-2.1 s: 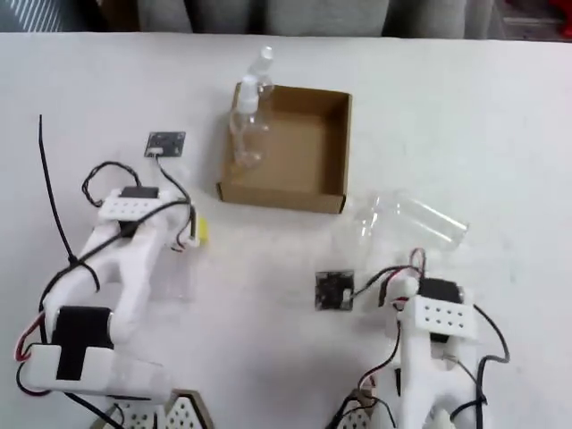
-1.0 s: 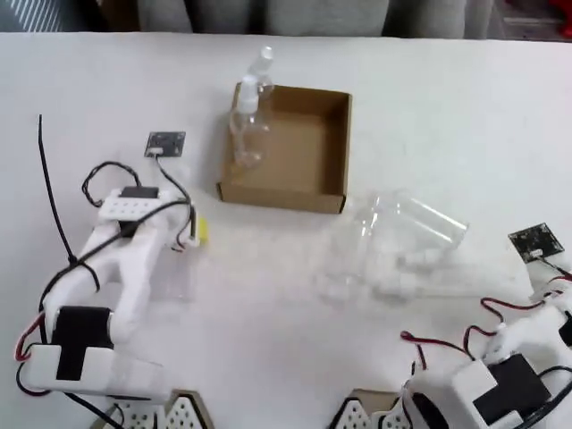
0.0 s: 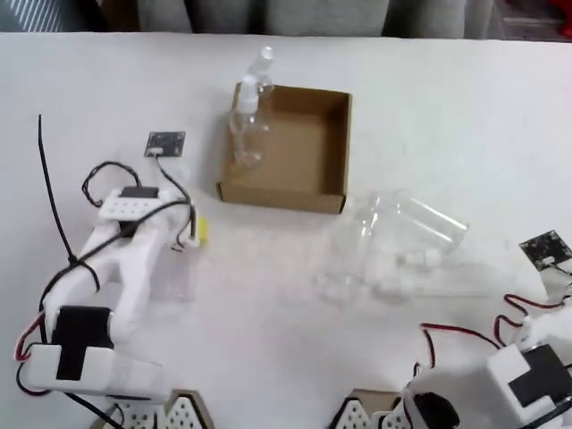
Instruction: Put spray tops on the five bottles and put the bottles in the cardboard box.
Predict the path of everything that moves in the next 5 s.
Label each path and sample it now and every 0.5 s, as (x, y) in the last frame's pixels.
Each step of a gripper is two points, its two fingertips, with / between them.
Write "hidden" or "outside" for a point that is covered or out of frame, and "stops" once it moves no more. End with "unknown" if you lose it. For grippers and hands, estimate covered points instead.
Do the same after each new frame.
clear plastic bottle: (173, 254) (173, 254) (173, 254) (176, 247) (183, 228) (192, 218) (202, 223) stops
white spray top: hidden hidden hidden hidden (356, 111) (275, 50) (258, 59) (225, 87) (216, 90) (213, 130) (212, 165)
left gripper: (156, 236)/(203, 238) (156, 236)/(203, 238) (156, 236)/(204, 238) (160, 223)/(208, 225) (167, 193)/(211, 198) (181, 173)/(226, 179) (191, 182)/(238, 191) (192, 188)/(240, 199) stops
right gripper: (546, 318)/(567, 304) outside outside (440, 213)/(459, 210) (344, 123)/(370, 118) (249, 54)/(291, 45) (230, 59)/(273, 55) (199, 88)/(241, 80) (190, 91)/(232, 83) (191, 134)/(227, 125) (190, 173)/(232, 153)

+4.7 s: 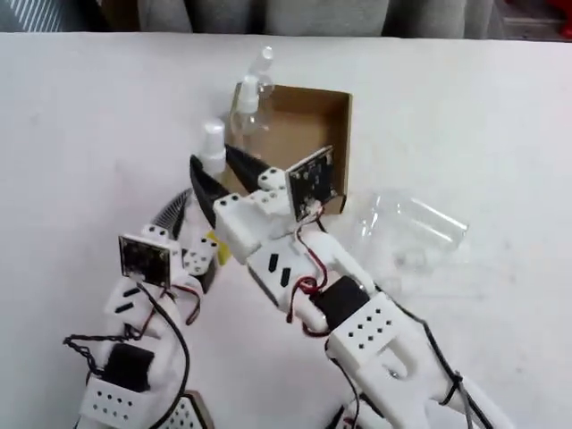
clear plastic bottle: (205, 225) (205, 225) (205, 225) (205, 225) (205, 225) (203, 218) (195, 184) (204, 156) (227, 137) (238, 140) (239, 151)
white spray top: (213, 150) (211, 174) (212, 175) (210, 176) (207, 177) (201, 176) (181, 159) (187, 134) (225, 89) (239, 96) (243, 107)
left gripper: (192, 188)/(240, 199) (191, 189)/(240, 200) (192, 190)/(240, 200) (192, 190)/(240, 200) (191, 191)/(240, 200) (186, 187)/(238, 193) (165, 159)/(232, 161) (170, 127)/(246, 130) (211, 95)/(271, 102) (226, 103)/(273, 110) (230, 116)/(271, 124)
right gripper: (193, 156)/(225, 145) (188, 184)/(236, 159) (213, 151)/(257, 130) (260, 128)/(269, 127) (240, 144)/(248, 143) (320, 172)/(329, 171) (371, 240)/(379, 238) (381, 241)/(389, 239) (388, 232)/(396, 232) stops

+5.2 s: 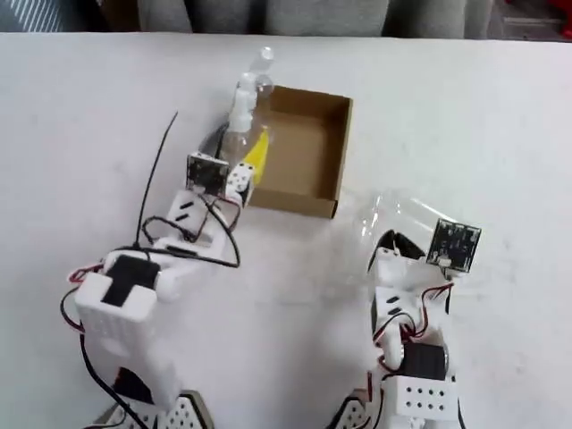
white spray top: (240, 113) (238, 114) (243, 117) (233, 118) (230, 123) (232, 128) stops
left gripper: (228, 122)/(266, 130) (226, 123)/(265, 132) (228, 128)/(270, 137) (220, 125)/(265, 135) (216, 124)/(262, 134) (214, 123)/(261, 133) (213, 120)/(261, 131) (208, 121)/(260, 133) (203, 149)/(258, 164) (201, 211)/(233, 221) (206, 232)/(225, 237)
right gripper: (388, 231)/(396, 232) (388, 231)/(396, 232) (388, 231)/(396, 232) (389, 231)/(397, 232) (390, 231)/(398, 232) (390, 231)/(398, 232) (390, 231)/(398, 232) (390, 231)/(398, 232) (404, 237)/(412, 238) (413, 250)/(423, 249) (422, 259)/(434, 252)

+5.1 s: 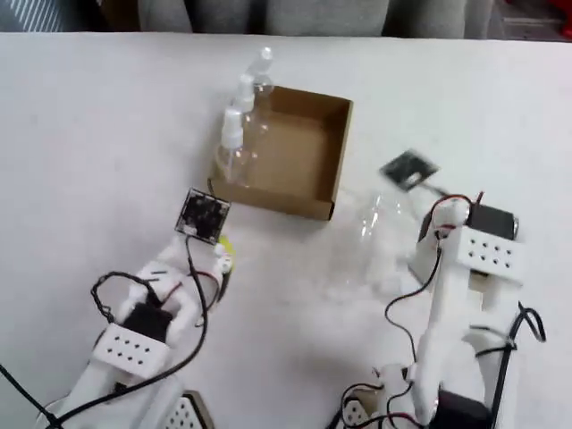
white spray top: (404, 289) (404, 289) (404, 289) (404, 289) (404, 289) (404, 289) hidden hidden hidden (282, 264) (281, 267)
left gripper: (207, 234)/(224, 239) (208, 236)/(224, 240) (208, 237)/(224, 241) (208, 237)/(224, 241) (208, 237)/(224, 241) (211, 240)/(227, 245) (213, 241)/(228, 248) (194, 238)/(210, 242) (178, 235)/(194, 238) (173, 234)/(188, 238) (182, 236)/(197, 241)
right gripper: (424, 261)/(436, 252) (417, 277)/(424, 263) (407, 294)/(408, 275) (413, 289)/(415, 270) (402, 286)/(404, 266) (400, 290)/(402, 274) (406, 276)/(408, 261) (356, 248)/(365, 237) (304, 240)/(320, 231) (276, 257)/(294, 249) (324, 237)/(344, 230)

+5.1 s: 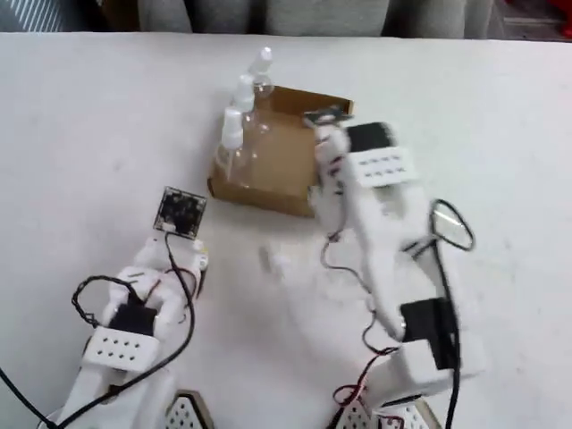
white spray top: hidden (428, 255) (428, 255) (428, 255) (428, 255) hidden hidden hidden hidden (254, 259) (254, 259)
left gripper: (184, 237)/(199, 241) (185, 237)/(200, 241) (185, 237)/(200, 241) (185, 237)/(200, 241) (184, 237)/(200, 241) (182, 236)/(197, 241) (179, 236)/(194, 240) (176, 235)/(191, 239) (170, 233)/(186, 236) (165, 230)/(181, 233) (165, 230)/(181, 232)
right gripper: (338, 231)/(358, 224) (425, 252)/(443, 241) (433, 256)/(446, 240) (433, 260)/(442, 242) (424, 261)/(431, 244) (397, 255)/(407, 241) (370, 248)/(383, 238) (341, 243)/(357, 236) (303, 242)/(322, 235) (266, 241)/(286, 233) (336, 221)/(365, 215)

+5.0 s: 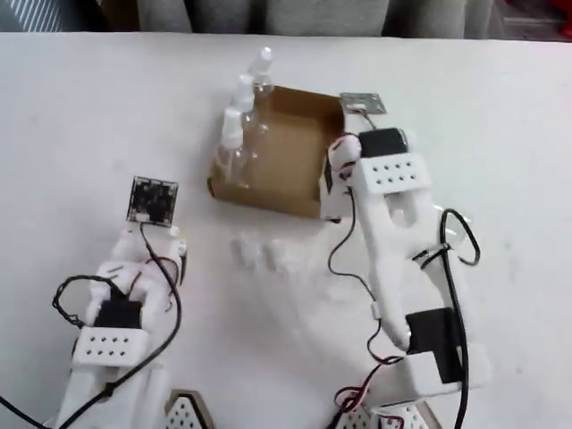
right gripper: (336, 221)/(365, 215) (347, 219)/(387, 223) (338, 226)/(375, 235) (411, 243)/(448, 255) (497, 277)/(529, 296) (530, 300)/(564, 318) (530, 300)/(566, 316) (535, 293)/(569, 312) (533, 289)/(567, 308) (521, 288)/(558, 305) (508, 288)/(545, 304)

